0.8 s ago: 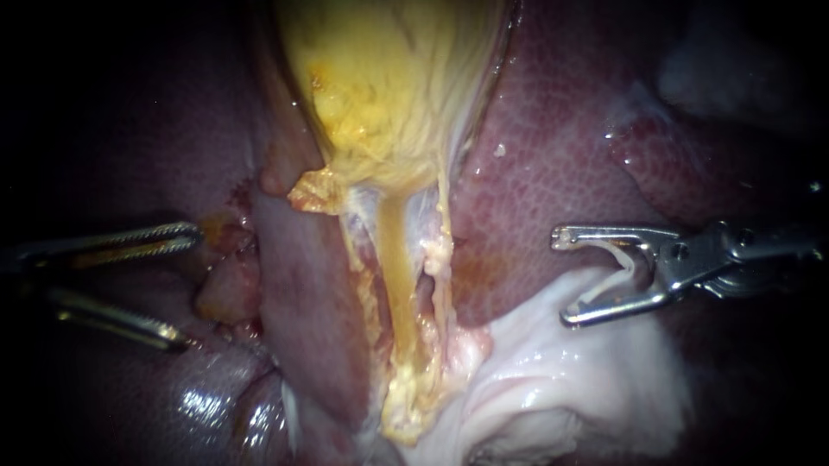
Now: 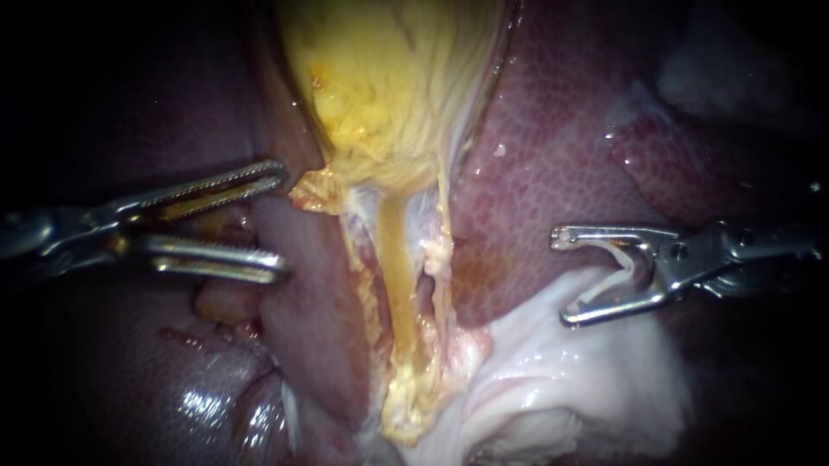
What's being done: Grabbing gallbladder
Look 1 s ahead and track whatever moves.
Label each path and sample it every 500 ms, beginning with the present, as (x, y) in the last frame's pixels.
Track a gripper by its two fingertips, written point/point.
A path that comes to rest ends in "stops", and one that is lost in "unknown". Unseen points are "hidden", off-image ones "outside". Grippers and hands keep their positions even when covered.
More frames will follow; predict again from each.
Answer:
left gripper: (281, 172)/(282, 268) (325, 155)/(334, 214) (329, 177)/(332, 195)

